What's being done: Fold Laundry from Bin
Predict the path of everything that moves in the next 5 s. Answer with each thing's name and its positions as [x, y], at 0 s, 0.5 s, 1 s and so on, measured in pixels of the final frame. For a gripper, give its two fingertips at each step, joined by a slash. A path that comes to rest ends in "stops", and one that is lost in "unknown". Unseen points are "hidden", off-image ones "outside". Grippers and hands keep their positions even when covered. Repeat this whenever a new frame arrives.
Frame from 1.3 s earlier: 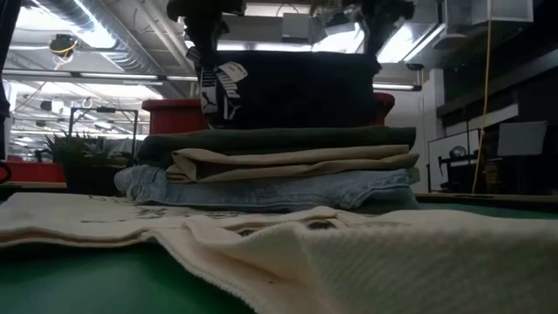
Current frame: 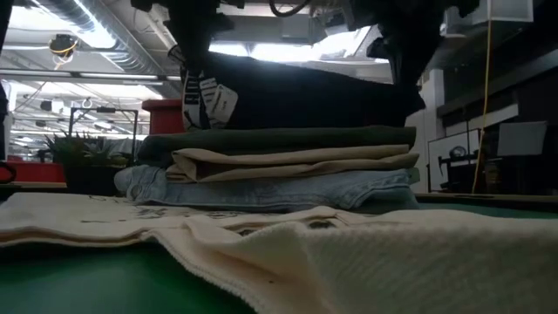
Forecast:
black garment with white Puma waistband: [295, 99] [288, 105] [280, 111] [274, 116] [273, 117] [272, 117] [272, 124] [274, 129] [275, 130] [278, 128] [281, 128]
left gripper: [191, 72]/[198, 72] [180, 91]/[188, 91] [169, 111]/[177, 111] [162, 123]/[171, 123] [168, 103]/[178, 104] [174, 82]/[186, 85] [193, 94]/[202, 94] [193, 110]/[202, 109] [188, 112]/[198, 112] [188, 113]/[199, 113] [196, 111]/[205, 111]
right gripper: [399, 94]/[407, 94] [396, 102]/[404, 102] [392, 110]/[401, 110] [387, 117]/[397, 117] [380, 117]/[392, 117] [372, 117]/[386, 118] [395, 140]/[409, 142] [389, 119]/[399, 120] [362, 105]/[371, 105] [371, 120]/[381, 120] [376, 122]/[386, 122]

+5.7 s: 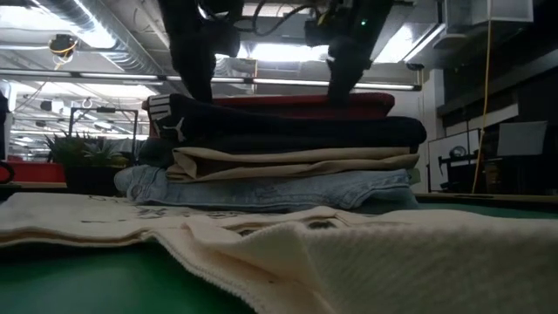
left gripper: [201, 105]/[209, 105] [198, 104]/[205, 103] [166, 140]/[175, 140] [171, 134]/[181, 132] [180, 125]/[190, 124] [190, 115]/[199, 114] [188, 117]/[197, 116] [188, 110]/[195, 109] [191, 93]/[198, 92] [181, 115]/[189, 113] [177, 108]/[185, 107]
right gripper: [330, 106]/[340, 107] [331, 118]/[342, 118] [346, 123]/[357, 123] [346, 119]/[356, 119] [350, 116]/[359, 116] [354, 114]/[363, 114] [373, 124]/[383, 124] [374, 122]/[383, 122] [367, 115]/[377, 115] [382, 131]/[395, 131] [391, 124]/[407, 120]

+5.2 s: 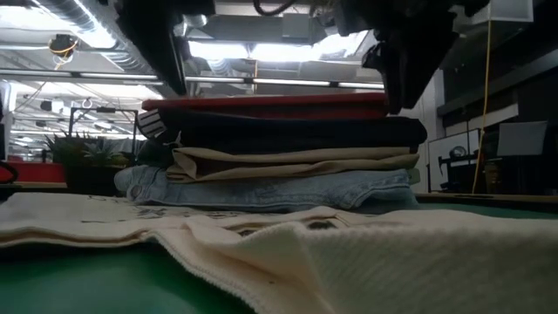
left gripper: [179, 95]/[186, 94] [176, 73]/[194, 74] [173, 51]/[203, 53] [174, 34]/[218, 33] [185, 44]/[242, 33] [170, 91]/[205, 94] [170, 116]/[204, 117] [174, 130]/[206, 130] [184, 139]/[208, 139] [194, 144]/[205, 144] [195, 144]/[204, 144]
right gripper: [391, 113]/[409, 108] [365, 92]/[379, 89] [340, 70]/[350, 70] [318, 51]/[325, 53] [308, 47]/[314, 49] [290, 49]/[297, 51] [289, 57]/[296, 60] stops

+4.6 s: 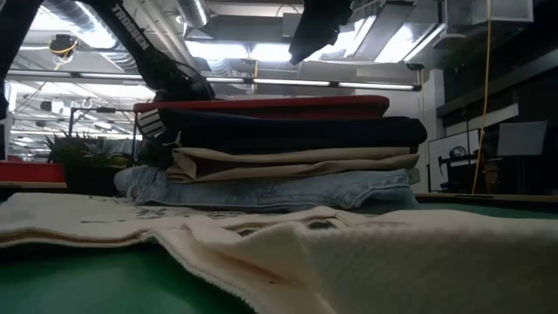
left gripper: [195, 144]/[204, 144] [195, 144]/[204, 144] [195, 109]/[206, 109] [187, 115]/[206, 115] [178, 121]/[207, 121] [174, 128]/[208, 128] [176, 135]/[208, 135] [178, 143]/[209, 143] [181, 148]/[209, 148] [186, 152]/[209, 152] [190, 155]/[209, 155]

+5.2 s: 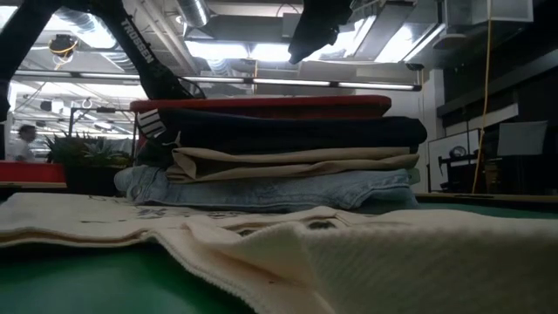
dark navy pants with white tag: hidden hidden hidden hidden hidden hidden [271, 36] [290, 10] [301, 3] [308, 7] [311, 11]
left gripper: [192, 157]/[209, 157] [200, 154]/[211, 154] [215, 146]/[222, 146] [239, 124]/[246, 124] [252, 95]/[259, 96] [256, 62]/[262, 63] [259, 28]/[265, 31] [276, 0]/[282, 3] outside outside outside
right gripper: [289, 61]/[296, 64] [289, 61]/[296, 64] [289, 61]/[296, 64] [295, 62]/[302, 64] [303, 63]/[310, 65] outside outside [372, 14]/[380, 15] outside outside outside

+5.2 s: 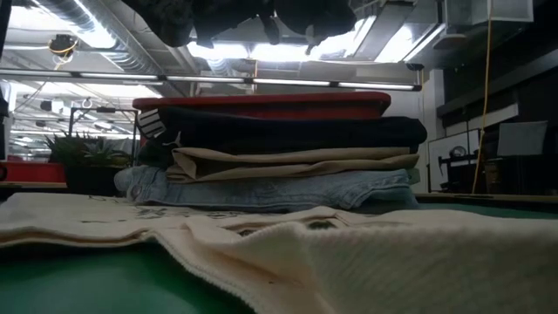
dark navy pants with white tag: [313, 12] [313, 16] [319, 24] [359, 46] [408, 60] [418, 80] [419, 87] stops
left gripper: outside outside outside outside [315, 15]/[330, 19] [283, 10]/[304, 14] [277, 40]/[290, 32] [273, 76]/[288, 67] [255, 98]/[276, 99] [247, 114]/[267, 115] [241, 127]/[260, 127]

